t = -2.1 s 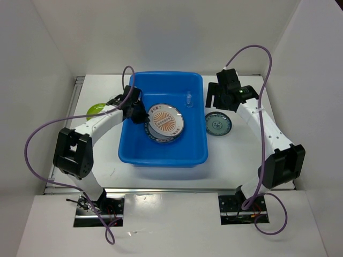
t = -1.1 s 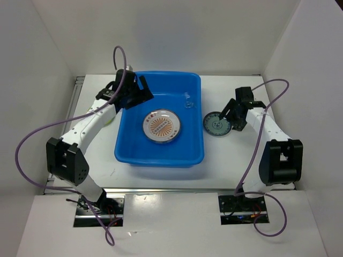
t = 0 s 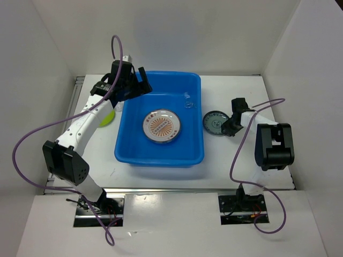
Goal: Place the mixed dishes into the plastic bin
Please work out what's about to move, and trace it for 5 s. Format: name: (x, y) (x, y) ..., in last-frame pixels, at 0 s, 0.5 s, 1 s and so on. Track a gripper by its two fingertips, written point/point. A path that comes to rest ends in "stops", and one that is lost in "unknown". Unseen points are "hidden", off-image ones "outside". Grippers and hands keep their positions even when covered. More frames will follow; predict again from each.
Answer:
small blue-green patterned plate: (217, 123) (222, 102) (183, 107) (163, 125) (161, 127) stops
lime green plate: (101, 115) (101, 115) (101, 115) (101, 115) (101, 115) (101, 115) (101, 115) (101, 115) (101, 115) (97, 110) (102, 89)
robot's left gripper: (135, 94)/(151, 89) (135, 95)/(152, 90) (132, 107)/(149, 103) (122, 103)/(139, 98) (105, 107)/(121, 99) (88, 131)/(98, 117) (89, 133)/(96, 117) (91, 132)/(97, 118) (92, 130)/(96, 120) (93, 120)/(93, 120) (77, 91)/(77, 91)
robot's right gripper: (223, 131)/(226, 134) (232, 116)/(232, 116) (195, 93)/(195, 93) (175, 125)/(175, 125) (169, 120)/(177, 119) (174, 103)/(185, 102) (185, 109)/(195, 109) (189, 107)/(200, 107) (193, 110)/(204, 111) (197, 112)/(208, 112) (196, 114)/(207, 114)

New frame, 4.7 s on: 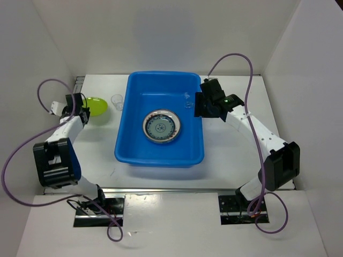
lime green plate: (94, 107) (106, 79) (147, 96) (157, 116) (161, 124) stops
clear plastic cup: (117, 102) (117, 102) hidden hidden (117, 102) hidden (117, 102) (117, 102) (115, 98) (112, 89) (127, 76)
robot's left gripper: (85, 114)/(85, 114) (93, 86)/(93, 86) (139, 98)/(139, 98) (144, 122)/(144, 122) (147, 126)/(148, 125) (142, 111)/(150, 107) (97, 84)/(105, 80) (103, 100)/(110, 97) (108, 104)/(113, 102) (107, 95)/(107, 95) (126, 61)/(126, 61)
robot's right gripper: (197, 113)/(208, 114) (195, 114)/(206, 114) (199, 108)/(210, 109) (204, 104)/(215, 107) (199, 103)/(209, 105) (191, 103)/(202, 105) (191, 104)/(201, 106) (192, 107)/(202, 109) stops

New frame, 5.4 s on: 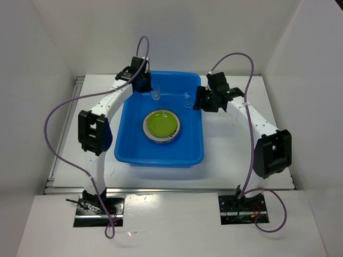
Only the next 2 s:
clear plastic cup: (155, 92) (149, 99) stops
robot's left gripper: (149, 90)/(149, 90) (142, 94)/(146, 93) (140, 85)/(148, 85) (87, 84)/(104, 76) (91, 111)/(108, 104)
robot's right gripper: (194, 109)/(204, 110) (195, 113)/(205, 114) (195, 113)/(206, 114) (217, 104)/(229, 108) (219, 112)/(236, 118)

